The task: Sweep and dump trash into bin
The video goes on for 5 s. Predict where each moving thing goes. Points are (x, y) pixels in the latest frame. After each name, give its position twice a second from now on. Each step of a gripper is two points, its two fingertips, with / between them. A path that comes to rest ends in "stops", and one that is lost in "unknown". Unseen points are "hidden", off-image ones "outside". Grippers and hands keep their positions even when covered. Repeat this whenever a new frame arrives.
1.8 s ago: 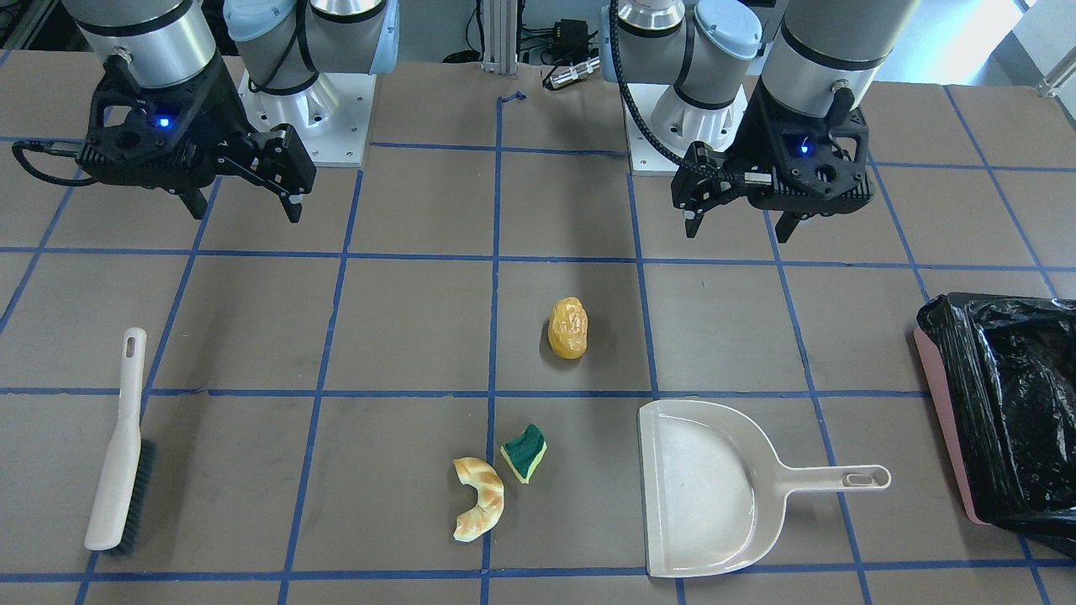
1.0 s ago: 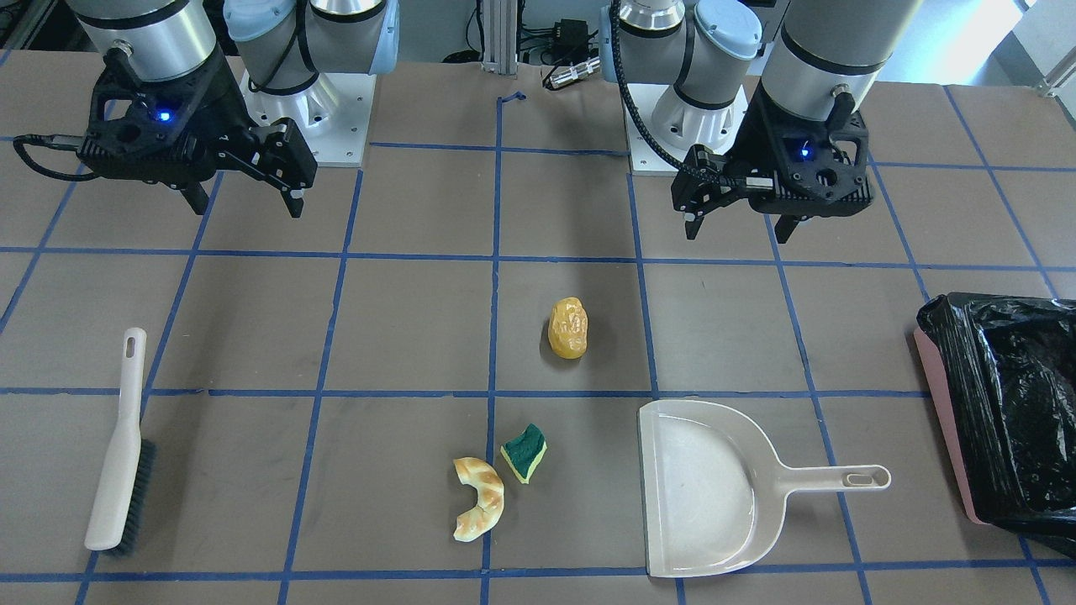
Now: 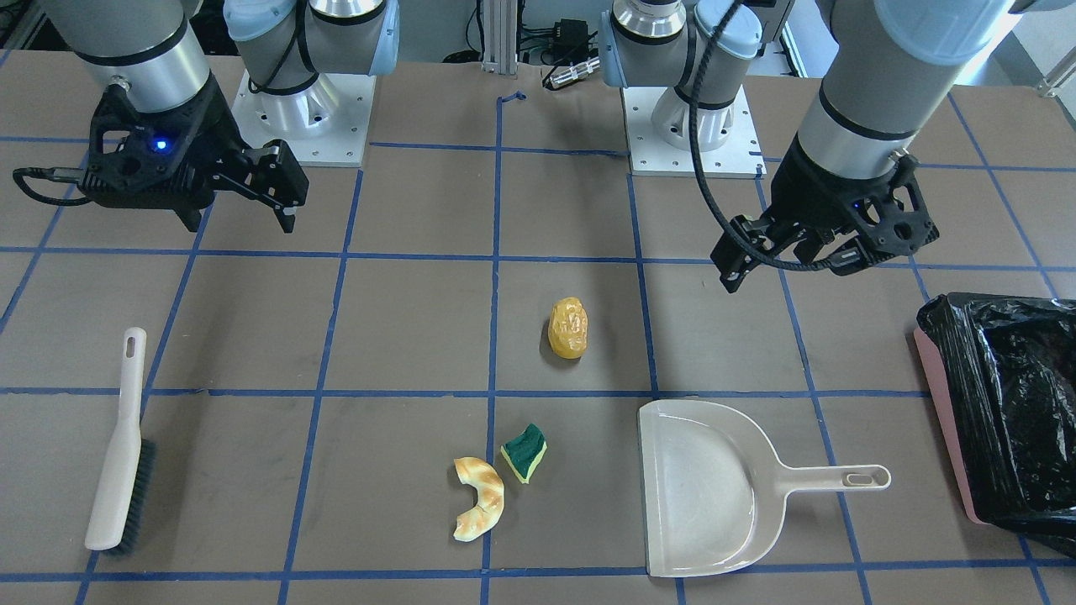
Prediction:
white dustpan: (736, 486) (736, 486) (736, 486) (736, 486) (736, 486) (736, 486) (736, 486) (736, 486) (738, 494) (739, 504) (724, 506)
robot's left gripper: (795, 261)/(727, 286) (829, 290)/(785, 341) (860, 333)/(844, 398) (860, 380)/(864, 452) (856, 441)/(871, 508) (837, 462)/(853, 524) (820, 458)/(834, 514) (814, 446)/(827, 501) (818, 456)/(827, 493) (825, 476)/(832, 501) (814, 480)/(821, 505)
robot's right gripper: (287, 228)/(201, 226) (235, 268)/(153, 268) (211, 307)/(134, 307) (166, 344)/(89, 347) (145, 363)/(73, 364) (162, 368)/(100, 368) (163, 372)/(109, 372) (156, 374)/(111, 373) (155, 374)/(115, 373) (147, 374)/(123, 374) (139, 373)/(119, 373)

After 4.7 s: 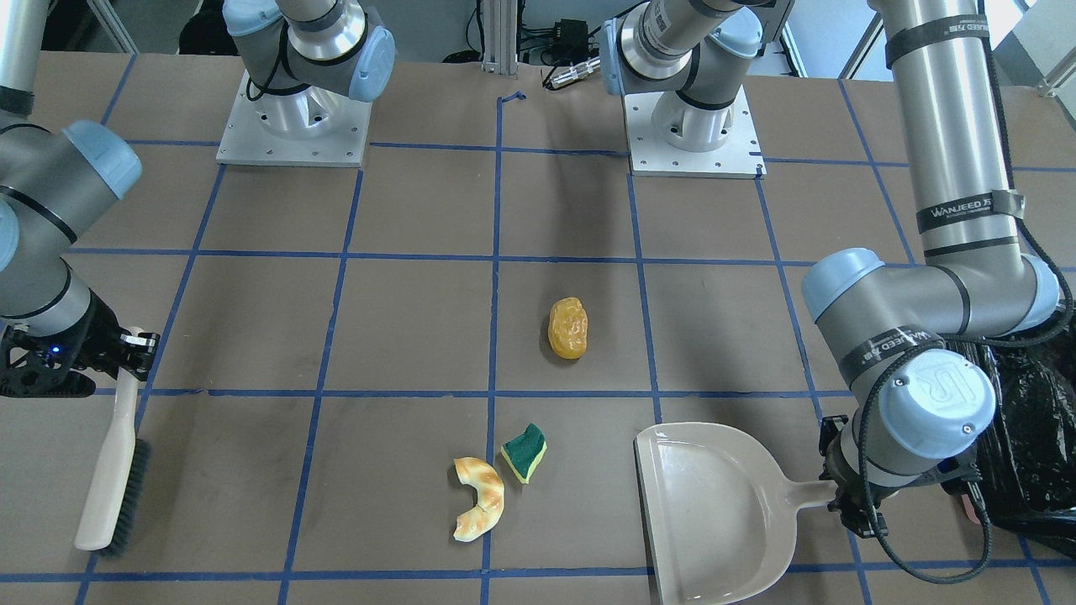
white hand brush: (114, 445) (159, 450) (204, 455) (260, 453) (328, 445) (395, 437) (447, 434) (493, 431) (538, 429) (489, 416) (450, 396)
white dustpan: (740, 509) (711, 504) (682, 498) (660, 497) (645, 498) (630, 500) (613, 493) (595, 483) (578, 473) (602, 476) (656, 486)
green and yellow sponge: (525, 452) (525, 452) (525, 452) (522, 452) (516, 452) (509, 452) (528, 452) (557, 452) (585, 452) (612, 461) (662, 471)
curved bread piece: (481, 499) (481, 499) (481, 499) (481, 499) (481, 499) (481, 499) (502, 500) (532, 501) (561, 502) (583, 508) (634, 519)
robot's left gripper: (826, 481)/(834, 506) (795, 474)/(800, 500) (760, 472)/(763, 497) (743, 483)/(747, 508) (724, 484)/(728, 509) (709, 474)/(714, 499) (692, 459)/(697, 484) (678, 452)/(683, 476) (665, 456)/(667, 480) (690, 466)/(691, 491) (743, 479)/(746, 505)
robot's right gripper: (143, 374)/(123, 374) (131, 376)/(110, 376) (168, 380)/(146, 381) (307, 368)/(287, 368) (369, 353)/(351, 351) (427, 356)/(410, 353) (493, 365)/(475, 362) (548, 357)/(531, 354) (570, 355)/(552, 351) (510, 339)/(492, 336) (470, 324)/(452, 320)

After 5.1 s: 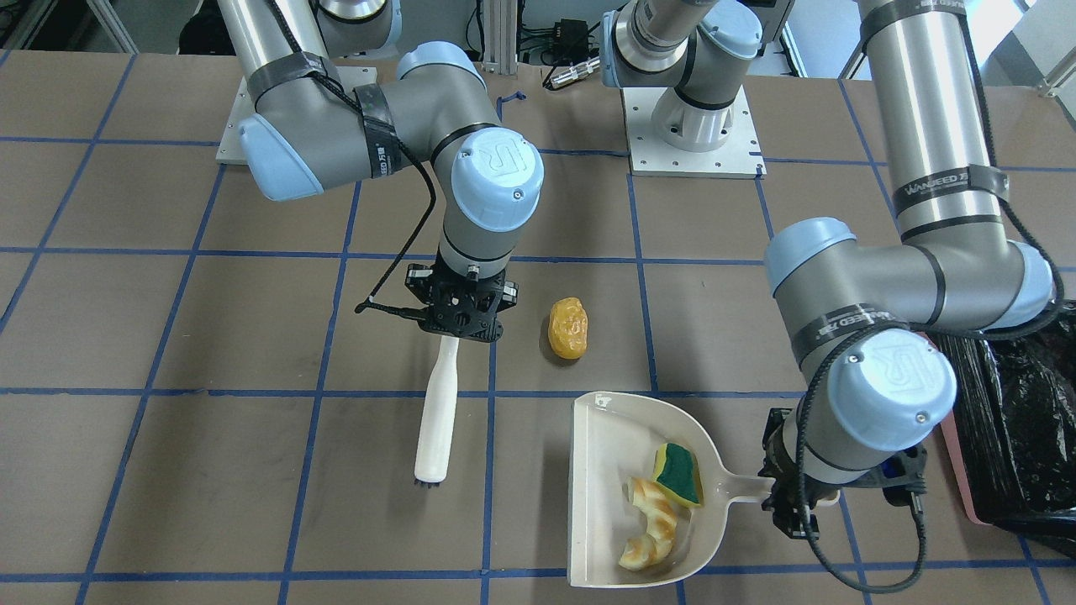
white hand brush: (441, 390) (447, 346) (453, 301) (466, 273) (488, 263) (520, 269) (553, 275) (588, 284) (568, 278) (523, 265) (466, 289)
white dustpan: (672, 489) (691, 442) (710, 395) (714, 364) (700, 351) (677, 346) (653, 342) (637, 345) (630, 353) (631, 363) (670, 368)
yellow-brown potato: (568, 328) (568, 328) (568, 328) (568, 328) (569, 329) (574, 338) (579, 347) (599, 379) (591, 389) (588, 396) (627, 402)
green and yellow sponge: (678, 474) (695, 429) (712, 384) (718, 353) (710, 339) (684, 335) (659, 331) (642, 330) (633, 337) (635, 349) (672, 354)
curved bread piece: (651, 523) (671, 476) (691, 429) (701, 398) (696, 384) (669, 379) (642, 374) (633, 378) (626, 385) (627, 397) (666, 405)
robot's left gripper: (765, 479)/(768, 505) (829, 429)/(832, 455) (810, 372)/(812, 395) (790, 348)/(793, 369) (781, 321)/(787, 341) (746, 310)/(752, 329) (724, 309)/(730, 329) (710, 314)/(715, 334) (694, 332)/(697, 352) (694, 347)/(697, 367) (743, 363)/(747, 385)
robot's right gripper: (462, 313)/(444, 310) (455, 254)/(438, 251) (468, 227)/(451, 223) (496, 206)/(479, 202) (511, 203)/(496, 199) (542, 205)/(526, 202) (572, 221)/(556, 218) (617, 231)/(601, 228) (576, 228)/(561, 225) (522, 200)/(507, 197) (483, 212)/(467, 209)

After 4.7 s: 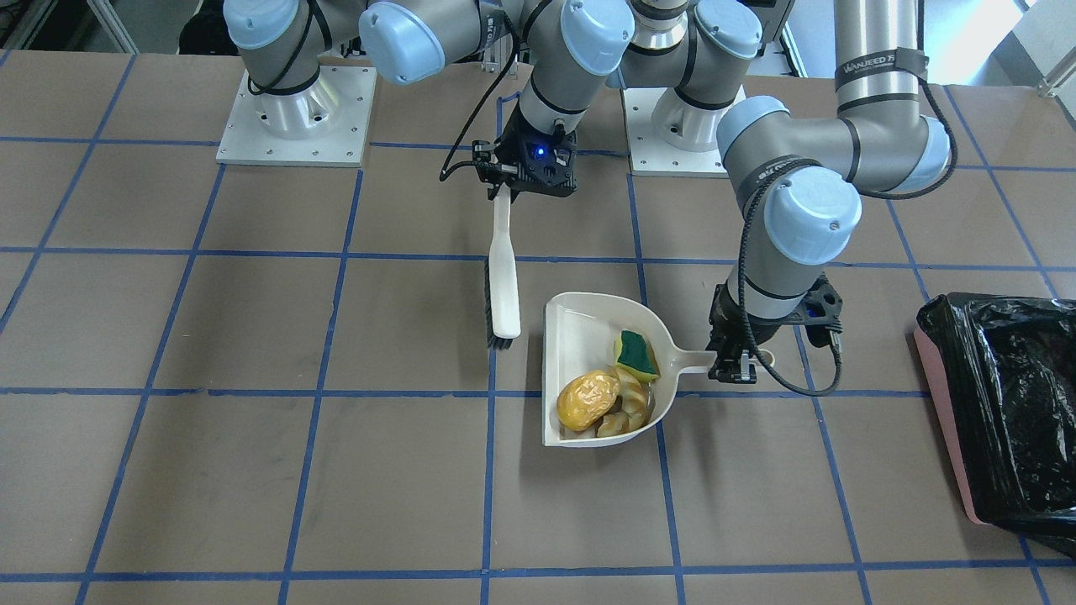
white hand brush: (503, 259) (436, 313) (349, 359) (249, 399) (148, 439) (128, 447) stops
white dustpan: (632, 368) (702, 368) (789, 363) (885, 355) (982, 348) (1020, 346) (1046, 345) (1071, 344) hidden hidden hidden
yellow-brown potato: (587, 400) (661, 404) (748, 400) (845, 392) (942, 384) hidden hidden hidden hidden hidden hidden
green and yellow sponge: (635, 355) (703, 353) (787, 349) (882, 342) (976, 336) hidden hidden hidden hidden hidden hidden
curved bread piece: (627, 402) (698, 408) (785, 407) (881, 401) (977, 396) hidden hidden hidden hidden hidden hidden
robot's left gripper: (710, 355)/(713, 375) (777, 364)/(782, 387) (865, 352)/(870, 376) (970, 347)/(974, 371) outside outside outside outside outside outside outside
robot's right gripper: (506, 198)/(490, 196) (458, 232)/(440, 230) (368, 283)/(348, 282) (225, 309)/(204, 306) (175, 352)/(152, 351) (128, 388)/(106, 387) (137, 384)/(116, 383) (152, 376)/(132, 375) (158, 374)/(139, 372) stops

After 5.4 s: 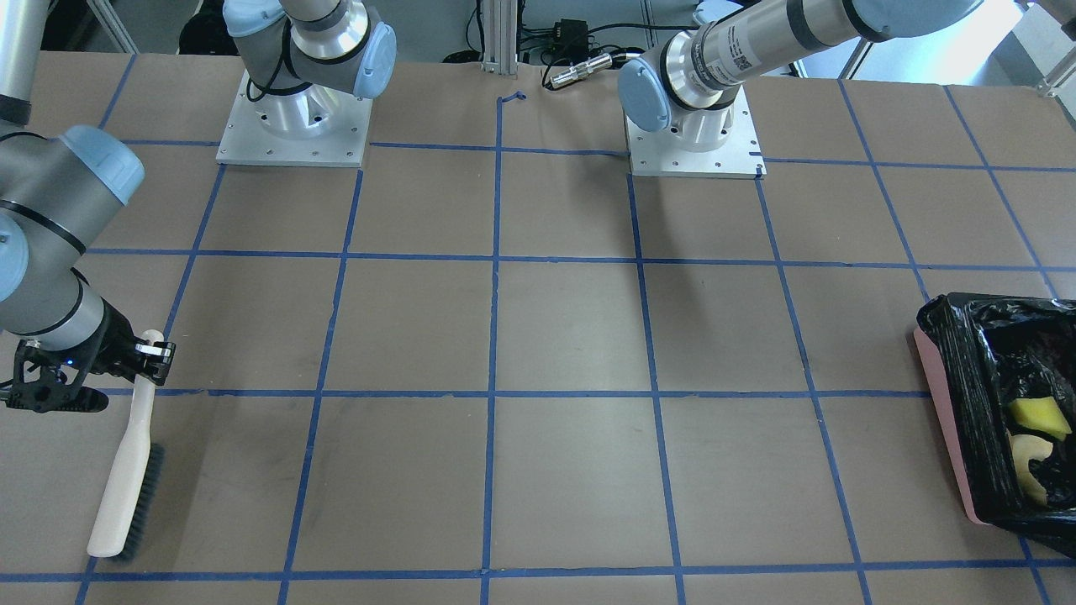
white dustpan: hidden hidden hidden (1036, 363) (963, 400) (890, 438) (827, 472) (777, 502) (756, 497) (744, 480) (740, 475)
robot's left gripper: outside outside outside outside outside (1014, 447)/(1017, 475) (922, 479)/(924, 506) (869, 493)/(874, 520) (836, 469)/(842, 494) (833, 456)/(840, 480) (819, 448)/(824, 472)
robot's right gripper: (161, 377)/(141, 376) (162, 378)/(138, 377) (165, 380)/(124, 378) (155, 377)/(79, 375) (154, 328)/(74, 327) (155, 285)/(72, 282) (196, 252)/(108, 250) (270, 239)/(184, 239) (303, 232)/(218, 229) stops

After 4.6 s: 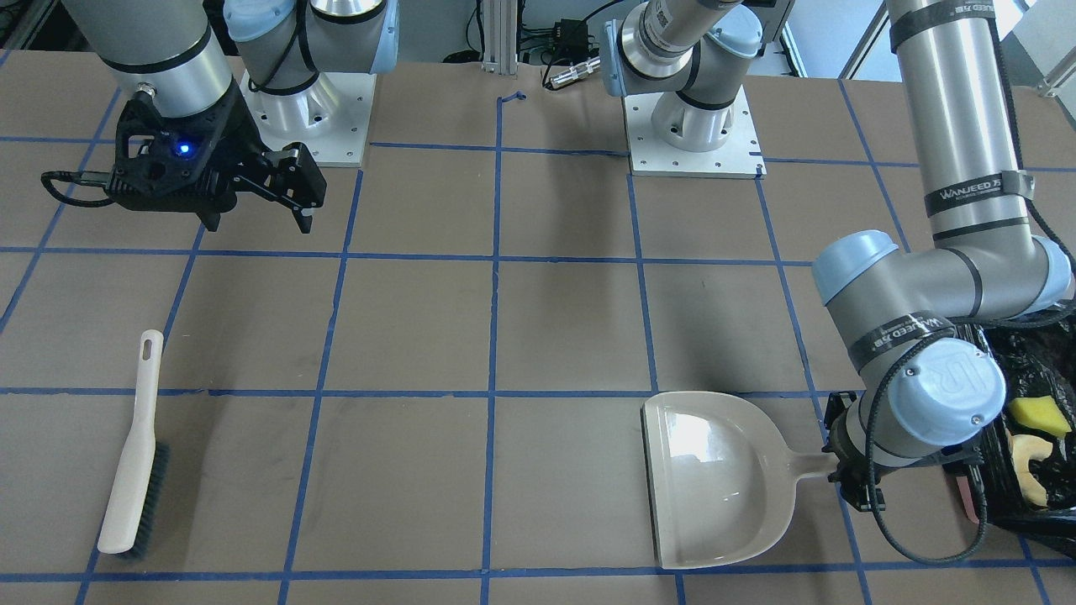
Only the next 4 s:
robot's left gripper: (830, 454)/(836, 478) (819, 448)/(824, 472) (820, 439)/(829, 478) (841, 440)/(857, 498) (918, 461)/(938, 530) (961, 452)/(954, 527) (934, 404)/(890, 460) (872, 345)/(792, 372) (784, 288)/(701, 295)

